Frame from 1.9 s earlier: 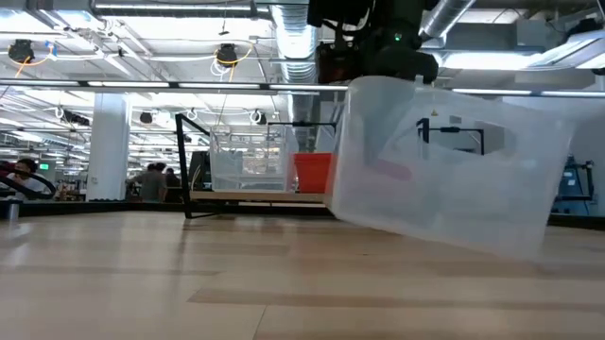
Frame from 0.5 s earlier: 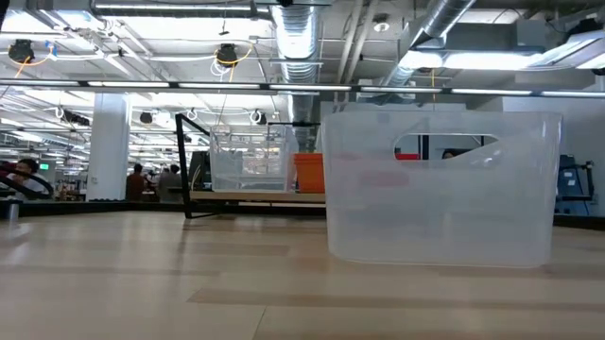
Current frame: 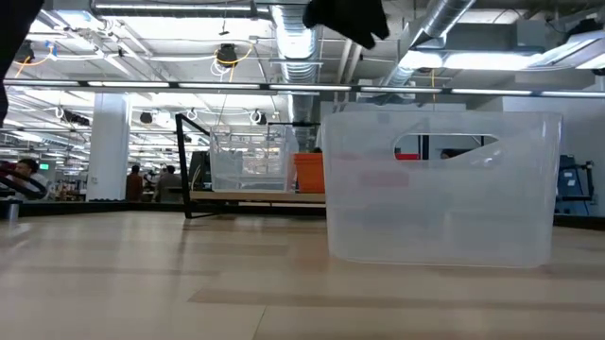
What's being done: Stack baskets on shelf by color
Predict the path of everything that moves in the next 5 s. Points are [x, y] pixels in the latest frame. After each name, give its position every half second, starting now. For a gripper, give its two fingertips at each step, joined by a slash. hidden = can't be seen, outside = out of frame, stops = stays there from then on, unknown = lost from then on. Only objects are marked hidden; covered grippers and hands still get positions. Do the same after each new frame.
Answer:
clear plastic bin: [441, 185] [441, 185] [441, 185] [435, 175] [369, 96] [275, 12] [262, 35] [251, 57] [251, 74] [251, 90] [251, 103]
robot's left gripper: [372, 45]/[382, 37] [368, 115]/[373, 109] [364, 166]/[368, 165] [361, 187]/[361, 187] [329, 80]/[329, 80] outside [242, 26]/[242, 26] [243, 63]/[243, 63] [251, 89]/[251, 89] [254, 98]/[254, 98] [257, 121]/[257, 121]
robot's right gripper: outside outside outside outside outside outside outside outside outside outside/[387, 4] outside/[388, 4]

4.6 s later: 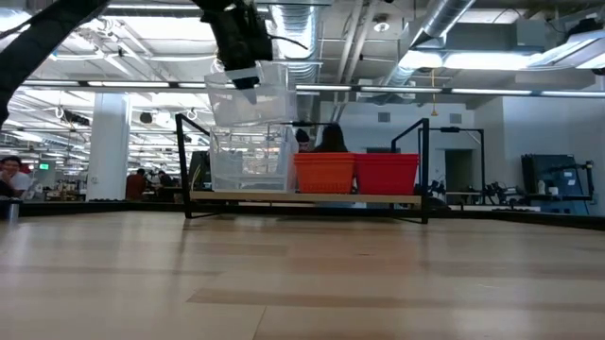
clear plastic bin: [251, 94] [251, 105] [250, 117] [250, 129] [250, 138] [250, 148] stops
robot's left gripper: [255, 103]/[255, 103] [257, 120]/[257, 120] [252, 121]/[252, 121] [253, 127]/[253, 127] [250, 136]/[250, 136] [253, 130]/[251, 131] [246, 68]/[246, 68] outside outside [173, 7]/[173, 7] [136, 34]/[136, 34]
robot's right gripper: outside/[387, 4] outside/[388, 4] outside/[388, 4] outside/[388, 4] outside/[388, 4] outside/[388, 5] [388, 38]/[393, 40] [435, 72]/[435, 72] [446, 125]/[446, 125] [428, 158]/[428, 158] [424, 171]/[424, 171]

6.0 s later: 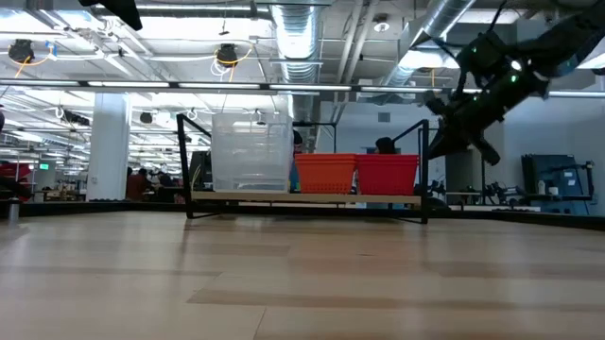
robot's right gripper: [420, 159]/[420, 159] [393, 49]/[393, 49] [336, 101]/[336, 101] [319, 162]/[319, 162] [307, 154]/[307, 154] [301, 147]/[301, 147] [338, 142]/[338, 142] [367, 151]/[367, 151] [380, 173]/[380, 173] [371, 169]/[371, 169] [349, 142]/[349, 142]

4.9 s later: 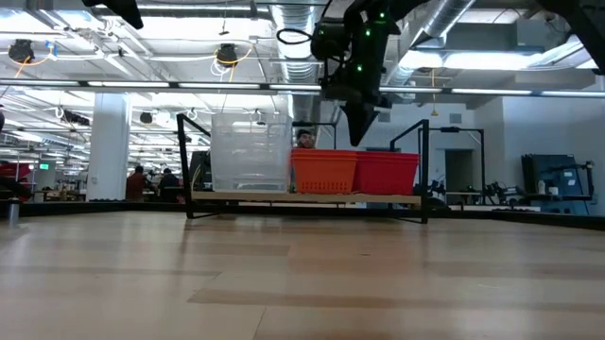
robot's left gripper: [142, 30]/[142, 30] [142, 31]/[142, 31] [142, 31]/[142, 31] [142, 30]/[142, 30] [142, 30]/[142, 30] [142, 30]/[142, 30] [126, 46]/[126, 46] [138, 77]/[138, 77] [145, 92]/[145, 92] [148, 97]/[148, 97] [148, 97]/[148, 97]
robot's right gripper: [354, 148]/[354, 148] [328, 121]/[328, 121] [314, 134]/[314, 134] [317, 155]/[317, 155] [317, 156]/[317, 156] [311, 141]/[311, 141] [325, 54]/[325, 54] outside outside outside outside

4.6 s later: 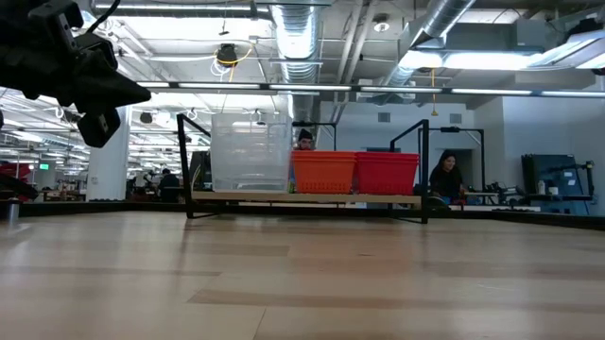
robot's left gripper: [148, 97]/[148, 97] [148, 97]/[148, 97] [148, 96]/[148, 96] [146, 91]/[146, 91] [147, 84]/[147, 84] [144, 81]/[144, 81] [147, 80]/[147, 80] [149, 84]/[149, 84] [147, 82]/[147, 82] stops
robot's right gripper: outside outside outside outside [518, 17]/[512, 22] [490, 58]/[486, 61] [486, 66]/[482, 69] [490, 95]/[486, 97] [491, 93]/[487, 95] [494, 92]/[490, 93] [489, 76]/[485, 77]

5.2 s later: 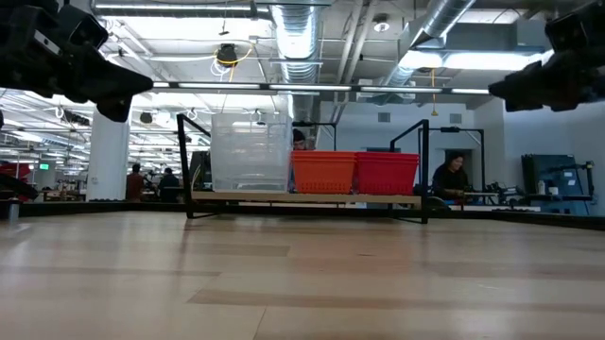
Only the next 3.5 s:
robot's right gripper: [491, 87]/[487, 88] [493, 97]/[489, 98] stops

